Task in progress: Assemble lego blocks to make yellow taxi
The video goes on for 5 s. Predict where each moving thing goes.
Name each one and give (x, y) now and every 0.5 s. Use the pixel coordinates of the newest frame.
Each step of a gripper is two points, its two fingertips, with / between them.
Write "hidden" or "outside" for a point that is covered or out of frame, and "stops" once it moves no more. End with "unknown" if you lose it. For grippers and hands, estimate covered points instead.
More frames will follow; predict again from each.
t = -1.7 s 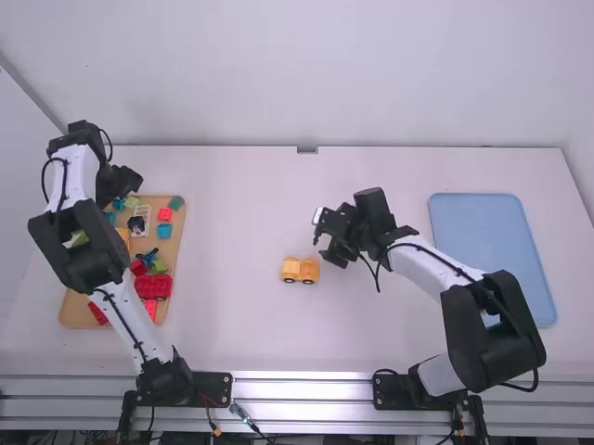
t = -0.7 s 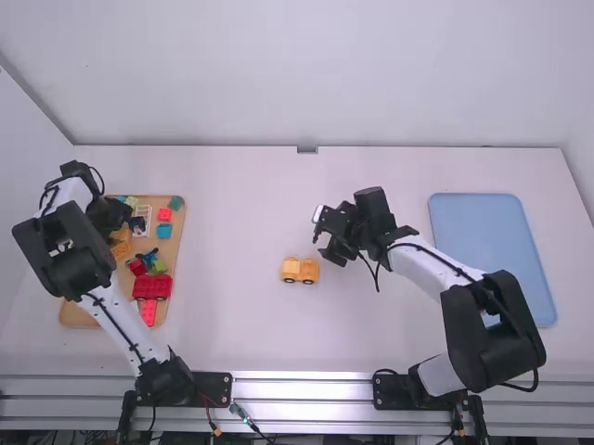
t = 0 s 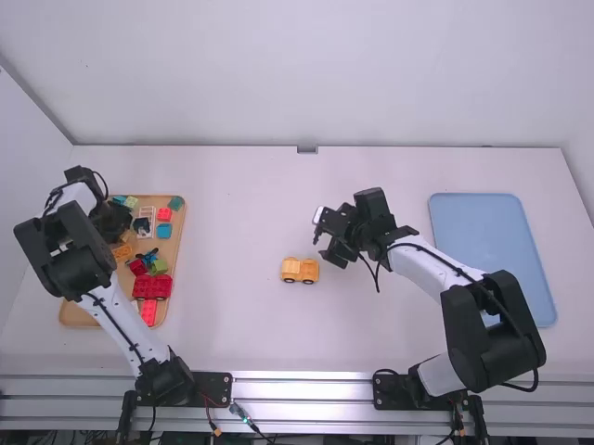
small yellow lego brick: (123, 233) (128, 207) (159, 182) (225, 179) (258, 200) stops
robot's left gripper: (120, 240)/(127, 229) (119, 228)/(126, 220) (148, 176)/(157, 171) (236, 182)/(243, 186) (261, 201)/(265, 210) (262, 201)/(266, 210) (259, 196)/(264, 204) stops
robot's right gripper: (320, 251)/(333, 217) (306, 233)/(325, 201) (301, 185)/(321, 160) (285, 190)/(286, 165) (277, 205)/(268, 179) (267, 210)/(258, 187) (263, 203)/(257, 184) (262, 204)/(257, 182) (263, 205)/(257, 181) (258, 208)/(252, 188) (259, 206)/(254, 190)

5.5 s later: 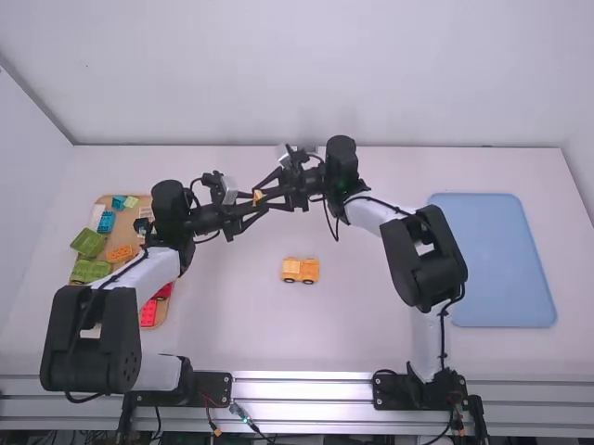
small yellow lego brick: (258, 197) (266, 194) (274, 191) (282, 188) (316, 220) (345, 252) (347, 267) stops
robot's left gripper: (262, 198)/(267, 207) (262, 198)/(267, 208) (255, 186)/(272, 216) (238, 187)/(264, 207) (228, 174)/(258, 193) stops
robot's right gripper: (258, 203)/(255, 193) (258, 203)/(255, 193) (257, 200)/(255, 191) (278, 182)/(280, 176) (309, 213)/(318, 207) (338, 246)/(348, 245) (350, 261)/(360, 266) (347, 263)/(351, 273) (350, 258)/(351, 280) (349, 248)/(355, 282) (329, 228)/(356, 225)

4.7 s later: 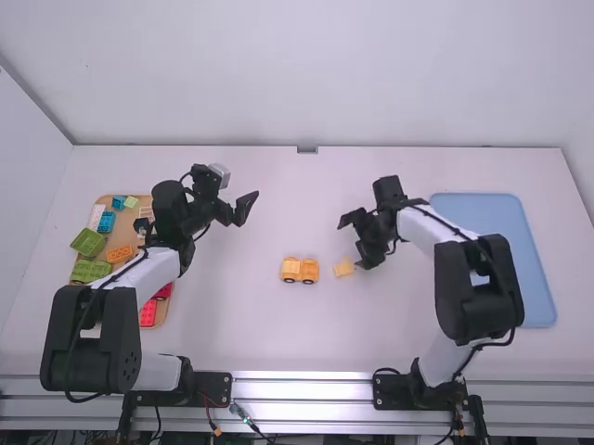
small yellow lego brick: (343, 269) (343, 269) (343, 269) (343, 269) (343, 269) (343, 269) (343, 268) (343, 268) (343, 268) (341, 267) (331, 254)
robot's left gripper: (227, 174)/(257, 192) (227, 170)/(257, 189) (247, 188)/(267, 218) (275, 212)/(282, 251) (287, 224)/(290, 261) (287, 224)/(291, 260) (287, 224)/(291, 261) (287, 224)/(291, 261) (287, 225)/(291, 262) (289, 232)/(292, 267) (298, 245)/(299, 281)
robot's right gripper: (339, 230)/(355, 262) (341, 222)/(363, 199) (342, 254)/(339, 219) (340, 270)/(336, 234) (339, 282)/(338, 247) (342, 276)/(339, 254) (340, 274)/(338, 263) (340, 277)/(338, 261) (341, 275)/(339, 262) (340, 275)/(338, 266) (328, 260)/(327, 250)

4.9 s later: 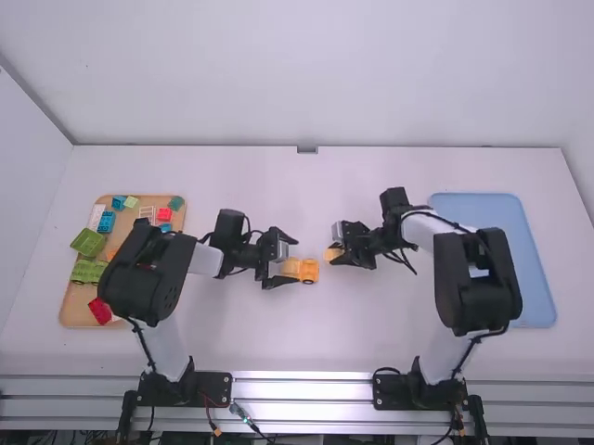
small yellow lego brick: (333, 254) (319, 257) (311, 260) (313, 260) (315, 260) stops
robot's left gripper: (298, 244)/(299, 280) (300, 251)/(299, 286) (303, 255)/(302, 279) (305, 253)/(305, 273) (312, 255)/(311, 275) stops
robot's right gripper: (331, 261)/(330, 251) (311, 263)/(310, 253) (308, 267)/(308, 257) (309, 265)/(311, 255) (319, 261)/(321, 252) (317, 267)/(319, 257) (318, 267)/(319, 258) (315, 268)/(316, 258) (315, 268)/(316, 258) (310, 267)/(314, 242) (319, 253)/(319, 253)

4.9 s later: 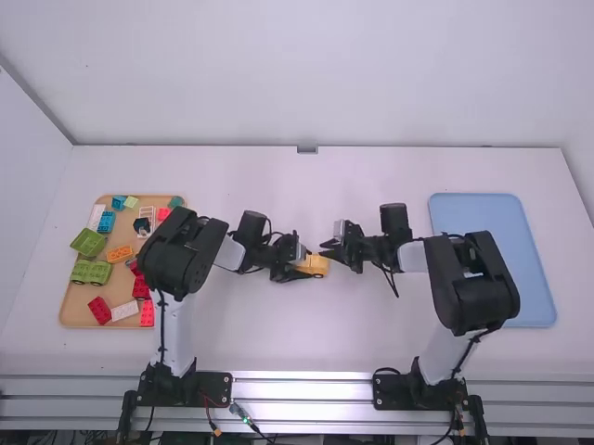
robot's left gripper: (311, 255)/(311, 275) (311, 255)/(311, 275) (311, 255)/(311, 275) (309, 254)/(309, 274) (311, 254)/(311, 274) (303, 250)/(306, 282) (227, 211)/(250, 238) (137, 234)/(171, 215) (104, 237)/(131, 208) (113, 248)/(129, 215) (117, 254)/(126, 225)
robot's right gripper: (319, 253)/(320, 246) (312, 260)/(312, 260) (314, 261)/(314, 261) (310, 259)/(310, 259) (308, 251)/(311, 231) (315, 235)/(329, 203) (315, 230)/(329, 198) (314, 226)/(329, 193) (314, 226)/(329, 193) (317, 222)/(334, 192) (317, 222)/(335, 192)

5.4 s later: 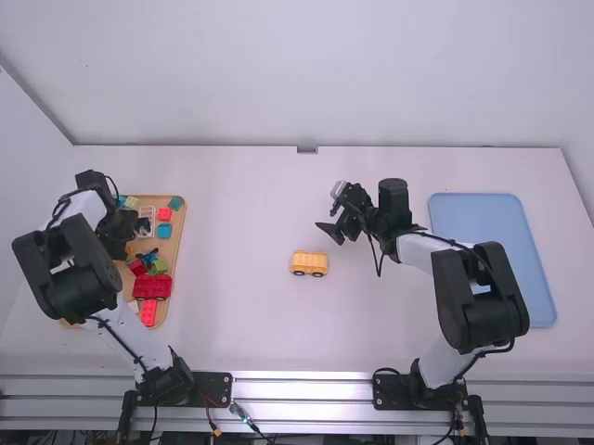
long orange lego brick: (120, 254) hidden hidden hidden hidden hidden hidden hidden (260, 198) (277, 197) (280, 197)
robot's left gripper: (121, 259)/(130, 230) (122, 260)/(127, 236) (123, 262)/(128, 241) (125, 262)/(128, 248) (125, 259)/(127, 249) (124, 240)/(128, 231) (122, 207)/(128, 198) (205, 188)/(213, 188) (261, 204)/(264, 212) (283, 204)/(283, 212) (283, 201)/(283, 211)
robot's right gripper: (317, 223)/(335, 193) (317, 224)/(335, 194) (317, 224)/(335, 194) (317, 225)/(335, 195) (317, 225)/(335, 195) (317, 222)/(335, 194) (308, 212)/(327, 185) (298, 200)/(312, 174) (288, 214)/(288, 183) (282, 210)/(284, 182) (280, 202)/(281, 188)

